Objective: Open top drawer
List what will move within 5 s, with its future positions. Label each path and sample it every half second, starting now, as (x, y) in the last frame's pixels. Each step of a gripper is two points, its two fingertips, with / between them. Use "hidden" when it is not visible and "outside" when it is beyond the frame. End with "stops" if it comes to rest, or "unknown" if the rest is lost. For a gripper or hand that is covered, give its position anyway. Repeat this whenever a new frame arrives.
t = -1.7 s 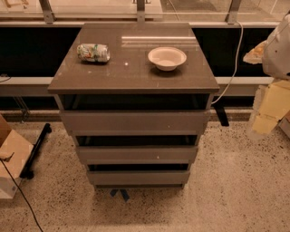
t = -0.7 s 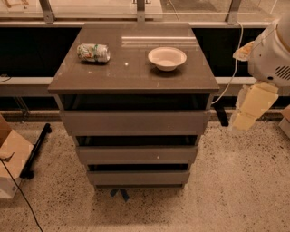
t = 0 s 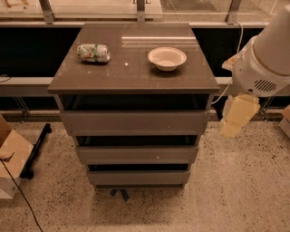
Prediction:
robot gripper: (223, 66)/(225, 138) (209, 81)/(207, 143) (203, 89)/(198, 145) (201, 93)/(194, 146) (198, 96)/(188, 148) (193, 99)/(181, 150) (189, 99)/(174, 147) (186, 101)/(170, 145) (183, 103)/(168, 142) (180, 104)/(167, 138) (178, 111)/(169, 132)

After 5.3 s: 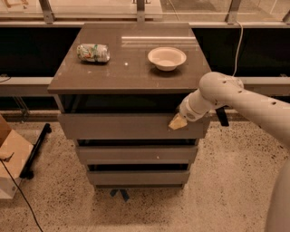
gray top drawer: (135, 120) (135, 122) (135, 125) (134, 126) (134, 129) (134, 130) (134, 130) (134, 132) (134, 133) (134, 136) (134, 138)
robot gripper: (176, 116)/(171, 127) (176, 120)/(172, 131) (175, 124)/(172, 135) (179, 123)/(175, 140) (186, 126)/(177, 161) (185, 126)/(178, 164) (185, 127)/(179, 168) (182, 134)/(179, 159) (180, 140)/(179, 151) (180, 142)/(180, 161) (183, 137)/(183, 183)

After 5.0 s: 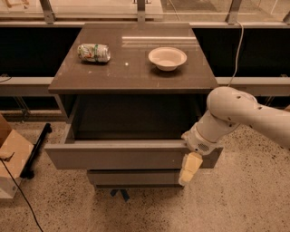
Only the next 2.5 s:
gray top drawer: (134, 138) (134, 138) (134, 140) (133, 143) (133, 144) (133, 148)
robot gripper: (183, 137)/(183, 183) (182, 139)/(182, 180) (182, 145)/(180, 172) (180, 152)/(181, 167) (179, 154)/(181, 164) (180, 159)/(183, 172)

